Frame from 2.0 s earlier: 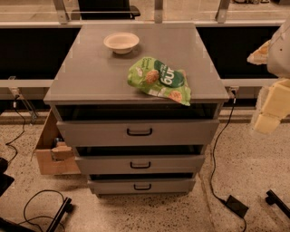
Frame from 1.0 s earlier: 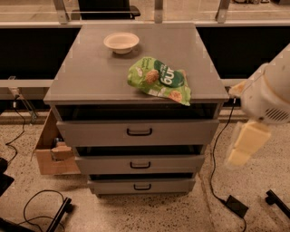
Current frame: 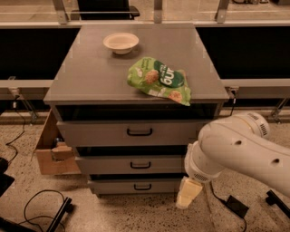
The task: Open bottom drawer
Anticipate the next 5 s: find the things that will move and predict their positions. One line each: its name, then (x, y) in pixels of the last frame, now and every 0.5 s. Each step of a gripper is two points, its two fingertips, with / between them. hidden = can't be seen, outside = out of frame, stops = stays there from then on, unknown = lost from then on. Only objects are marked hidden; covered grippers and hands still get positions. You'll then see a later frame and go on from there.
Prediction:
robot gripper: (181, 207)/(189, 147) (170, 211)/(179, 157) (168, 213)/(176, 162) (172, 219)/(178, 172) (179, 217)/(182, 176) (179, 215)/(181, 176) (178, 217)/(179, 178) (174, 217)/(175, 178) (172, 215)/(172, 179) (171, 213)/(171, 179) (169, 212)/(169, 179)

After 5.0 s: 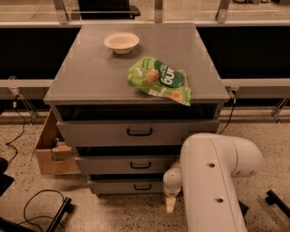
grey drawer with black handle: (142, 186) (142, 186) (141, 188) (141, 190) (141, 191) stops
robot gripper: (169, 212)/(169, 179) (169, 209)/(169, 181) (169, 201)/(169, 185) (170, 198)/(170, 190) (171, 202)/(170, 191) (171, 208)/(170, 189) (172, 214)/(170, 187) (171, 219)/(170, 189) (170, 216)/(169, 191) (171, 211)/(170, 194) (172, 207)/(171, 197)

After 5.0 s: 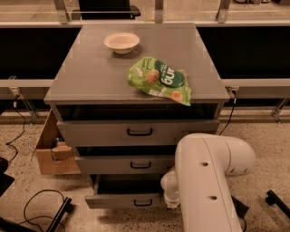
grey drawer with black handle: (141, 193) (141, 196) (141, 199) (141, 199) (141, 199) (141, 200) (141, 200) (141, 200) (141, 201) (141, 202) (142, 205)
robot gripper: (172, 207)/(171, 197) (172, 208)/(172, 202) (173, 215)/(173, 210) (173, 215)/(173, 210) (174, 215)/(173, 210) (174, 216)/(174, 210) (174, 216)/(174, 210) (175, 220)/(174, 209) (176, 230)/(174, 203) (176, 230)/(174, 203) outside

